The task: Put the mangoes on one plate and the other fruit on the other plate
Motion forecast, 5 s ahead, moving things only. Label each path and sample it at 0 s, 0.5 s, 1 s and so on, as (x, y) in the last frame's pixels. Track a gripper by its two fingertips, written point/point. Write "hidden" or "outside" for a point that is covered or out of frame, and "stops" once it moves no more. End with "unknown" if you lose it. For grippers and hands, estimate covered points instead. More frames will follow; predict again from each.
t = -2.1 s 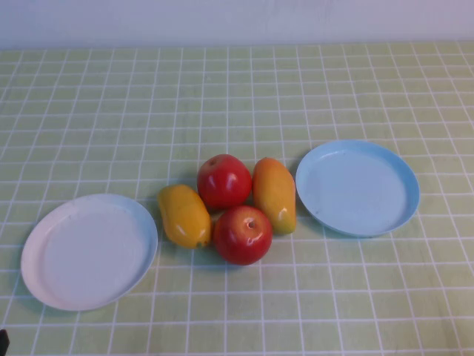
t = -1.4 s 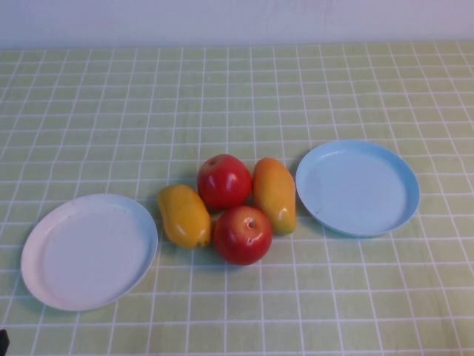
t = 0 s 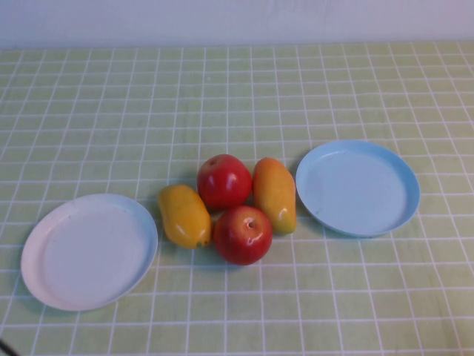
red apple: (243, 235) (243, 235) (243, 235) (243, 235) (243, 235) (243, 235) (240, 236) (241, 236) (241, 236) (239, 239) (233, 230)
robot's left gripper: outside (109, 215)/(109, 215) (230, 222)/(230, 222) (237, 197)/(246, 232) (257, 197)/(258, 236) (257, 207)/(260, 246) (257, 211)/(260, 251) (263, 210)/(271, 258) (250, 198)/(255, 247) (250, 207)/(254, 256) (250, 212)/(254, 260)

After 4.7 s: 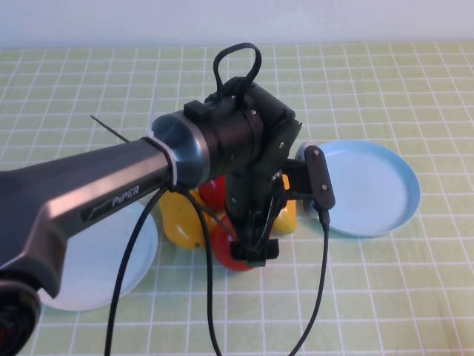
red apple: (238, 241) (229, 223) (220, 205) (172, 216) (65, 273) (84, 270) (102, 261) (121, 250) (127, 243) stops
robot's left gripper: (250, 212)/(254, 260) (250, 213)/(254, 260) (249, 207)/(252, 249) (140, 128)/(164, 170) (58, 238)/(87, 275) (82, 239)/(110, 271) (64, 226)/(100, 263) (57, 199)/(99, 236) (174, 142)/(207, 180) (205, 145)/(231, 179) (195, 138)/(227, 153)

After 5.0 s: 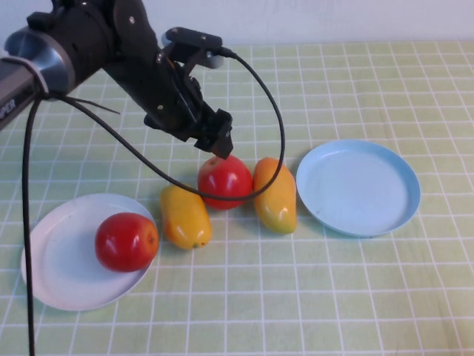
red apple: (224, 182) (224, 182) (224, 182) (224, 182) (225, 183) (222, 180) (221, 167) (226, 161) (214, 164) (212, 167) (210, 168)
orange mango with green tip: (275, 195) (275, 195) (275, 195) (275, 195) (275, 195) (271, 195) (263, 193) stops
robot's left gripper: (195, 138)/(227, 153) (202, 154)/(234, 160) (214, 167)/(248, 164) (189, 154)/(221, 152) (198, 158)/(228, 155) (202, 165)/(231, 167) (197, 146)/(227, 155) (213, 134)/(238, 157) (205, 136)/(231, 160) (208, 143)/(233, 167) (209, 145)/(232, 166)

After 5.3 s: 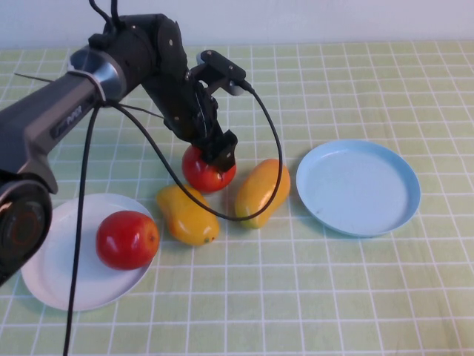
red apple: (209, 168) (140, 108) (40, 225) (48, 233) (56, 237) (54, 251) (55, 261) (62, 268) (67, 275) stops
robot's left gripper: (207, 142)/(230, 164) (133, 70)/(164, 104) (12, 190)/(54, 219) (30, 207)/(76, 218) (45, 217)/(88, 222) (45, 212)/(92, 218) outside/(25, 177) outside outside outside outside

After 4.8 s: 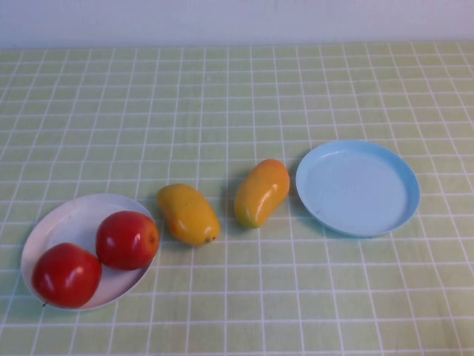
robot's right gripper: outside outside outside outside outside outside (427, 237)/(427, 237) (280, 199)/(282, 198) (223, 196)/(268, 201) (224, 187)/(268, 196) (232, 184)/(269, 206)

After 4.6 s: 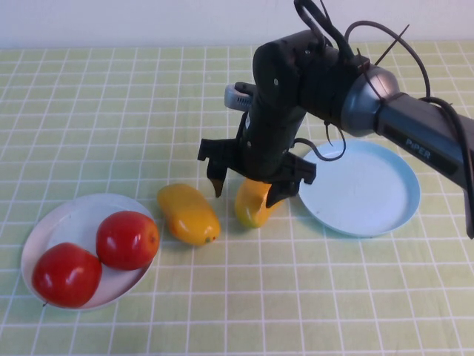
orange mango with green tip: (262, 193) (262, 193) (262, 193) (259, 192) (254, 191) (251, 190) (254, 186) (256, 183) (260, 172) (290, 136) (349, 169)
robot's right gripper: (220, 190)/(263, 201) (239, 180)/(275, 204) (245, 167)/(275, 190) (241, 183)/(265, 202) (232, 188)/(267, 200) (232, 184)/(264, 200) (231, 182)/(265, 200) (236, 181)/(271, 192) (239, 183)/(274, 193) (263, 119)/(304, 118) (324, 169)/(367, 164)

